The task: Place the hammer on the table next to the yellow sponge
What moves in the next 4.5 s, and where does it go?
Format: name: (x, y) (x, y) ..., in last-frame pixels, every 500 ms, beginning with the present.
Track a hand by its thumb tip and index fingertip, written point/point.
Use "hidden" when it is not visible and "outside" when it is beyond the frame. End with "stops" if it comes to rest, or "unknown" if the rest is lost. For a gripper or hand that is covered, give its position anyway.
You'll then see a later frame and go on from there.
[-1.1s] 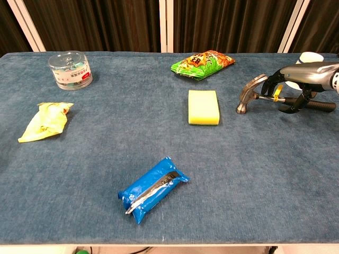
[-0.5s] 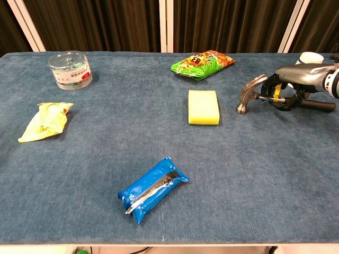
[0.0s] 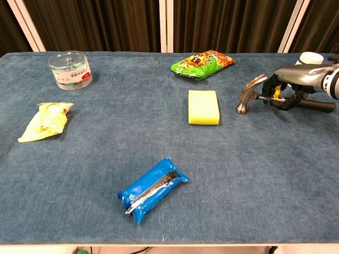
claw hammer with black handle: (281, 99) (281, 95) (280, 86) (272, 74) (247, 73) (237, 81) (245, 85) (269, 73) (279, 92) (286, 112)
five-fingered robot hand: (274, 105)/(265, 103) (275, 104)/(266, 102) (276, 97)/(265, 95) (270, 86)/(257, 84) (243, 84)/(232, 82) (232, 91)/(222, 90) (238, 94)/(228, 93) (262, 82)/(252, 81) (278, 93)/(268, 83) (301, 80)/(291, 36)

